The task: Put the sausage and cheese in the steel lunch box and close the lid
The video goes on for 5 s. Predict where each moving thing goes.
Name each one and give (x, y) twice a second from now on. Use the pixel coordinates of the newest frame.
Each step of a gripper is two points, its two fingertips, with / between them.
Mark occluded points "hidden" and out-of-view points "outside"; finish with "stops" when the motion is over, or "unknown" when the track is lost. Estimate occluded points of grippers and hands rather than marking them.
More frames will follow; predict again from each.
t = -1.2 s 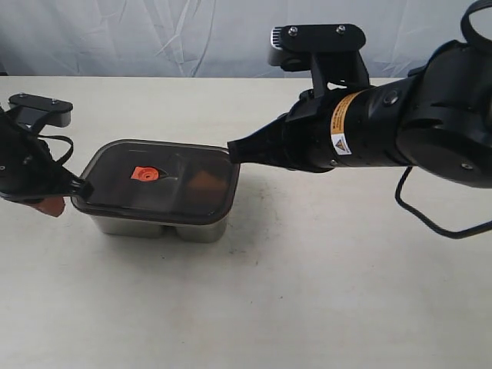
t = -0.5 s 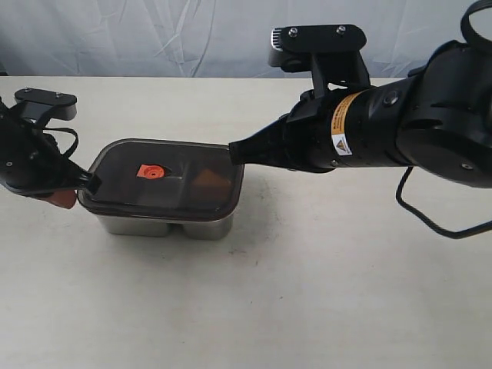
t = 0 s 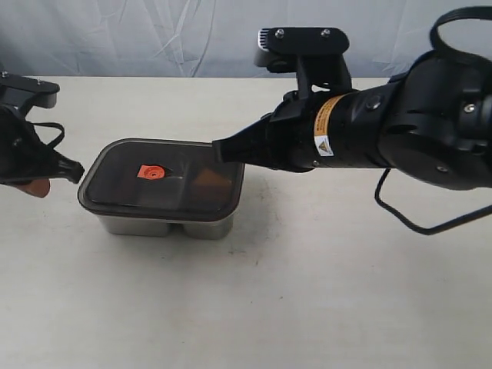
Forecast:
robot's left gripper: (46, 192)/(47, 192) (105, 151)/(106, 151) (113, 175)/(114, 175) (119, 184)/(119, 184) (120, 182)/(121, 182) (4, 42)/(5, 42) outside stops
robot's right gripper: (255, 143)/(255, 143) (219, 143)/(219, 143) (220, 179)/(220, 179) (220, 184)/(220, 184) (215, 189)/(215, 189) (290, 151)/(290, 151) (349, 164)/(349, 164) outside outside outside outside

